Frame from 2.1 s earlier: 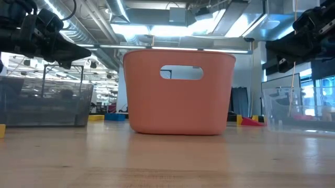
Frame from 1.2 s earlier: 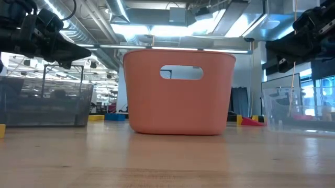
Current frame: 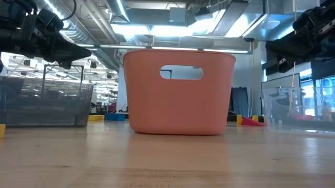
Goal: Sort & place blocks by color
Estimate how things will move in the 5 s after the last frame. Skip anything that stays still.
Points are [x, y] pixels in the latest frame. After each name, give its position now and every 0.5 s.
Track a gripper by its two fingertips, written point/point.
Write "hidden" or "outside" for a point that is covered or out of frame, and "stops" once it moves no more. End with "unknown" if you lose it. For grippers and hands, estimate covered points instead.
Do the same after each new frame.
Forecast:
long yellow block: [93, 118] [93, 118] [93, 118] [93, 118] [93, 118] [93, 118] [93, 118] [97, 111] [108, 90] [120, 69] [127, 55]
robot's left gripper: [89, 54]/[89, 54] [90, 52]/[89, 51] [93, 44]/[93, 43] [103, 43]/[105, 35] [93, 86]/[104, 85] [92, 109]/[105, 109] [89, 119]/[102, 119] [90, 118]/[95, 118] [101, 91]/[105, 91] [125, 59]/[129, 57] [127, 55]/[131, 53]

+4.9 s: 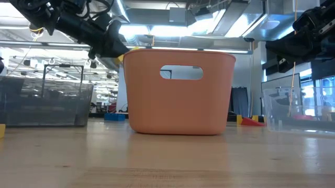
long yellow block: [127, 55] [129, 51] [121, 28] [121, 26] [120, 24] [119, 22] [79, 48] [38, 73] [35, 112] [36, 120] [36, 120]
robot's left gripper: [127, 56]/[131, 53] [129, 53]/[132, 51] [123, 30]/[124, 26] [119, 9]/[119, 5] [120, 13]/[118, 8] [122, 25]/[120, 20] [101, 54]/[100, 51] [44, 78]/[42, 77] [50, 86]/[46, 87] [52, 82]/[43, 81] [42, 57]/[31, 41]
robot's right gripper: [267, 46]/[267, 46] [267, 46]/[267, 46] [267, 46]/[267, 46] [267, 46]/[267, 46] [267, 38]/[267, 38] [267, 11]/[266, 13] [264, 13]/[261, 20] [264, 14]/[261, 21] [264, 14]/[261, 21] [263, 16]/[260, 22] [263, 18]/[260, 24]

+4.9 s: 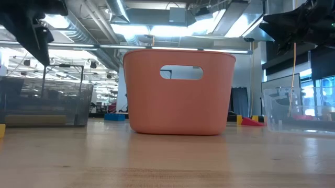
short yellow block: [1, 131] [1, 131] [1, 131] [1, 131] [1, 131] [2, 131] [15, 109] [44, 52] [79, 36] [63, 69] [46, 101]
robot's left gripper: [47, 64]/[36, 52] [3, 28]/outside outside outside outside outside outside [12, 67]/[0, 63] [83, 33]/[81, 31] [57, 73]/[55, 72] [31, 103]/[29, 104]

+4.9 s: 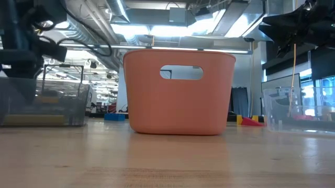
robot's left gripper: [32, 100]/[31, 101] [33, 105]/[31, 106] [25, 101]/[20, 100] [78, 71]/[73, 64] [127, 33]/[124, 25] [126, 39]/[123, 31] [126, 36]/[123, 27] stops
robot's right gripper: [262, 20]/[259, 26] [262, 21]/[259, 27] [262, 22]/[258, 29] [261, 23]/[258, 30] [261, 24]/[258, 30] [261, 23]/[258, 30] [255, 50]/[256, 57] [257, 64]/[261, 70] [255, 90]/[262, 91] [252, 105]/[259, 106] [250, 113]/[257, 113]

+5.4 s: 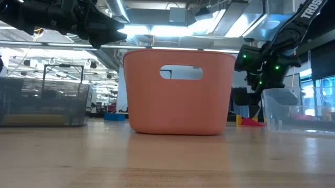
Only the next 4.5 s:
yellow arch block: [247, 120] [247, 120] [229, 93] [212, 67] [195, 45] [178, 40] [162, 35] [152, 32] [148, 31] [130, 31]
robot's left gripper: [127, 35]/[124, 27] [127, 35]/[124, 27] [127, 36]/[124, 28] [127, 37]/[124, 31] [133, 33]/[134, 39] [152, 32]/[156, 40] [151, 29]/[157, 36] [150, 30]/[158, 34] [150, 32]/[153, 34] [123, 30]/[125, 32]
robot's right gripper: [250, 116]/[258, 116] [252, 115]/[257, 116] [251, 106]/[252, 106] [220, 56]/[220, 57] [196, 49]/[196, 50] [168, 41]/[168, 42] [161, 36]/[162, 37] [158, 36]/[159, 38] [158, 35]/[160, 38] [180, 36]/[189, 45]

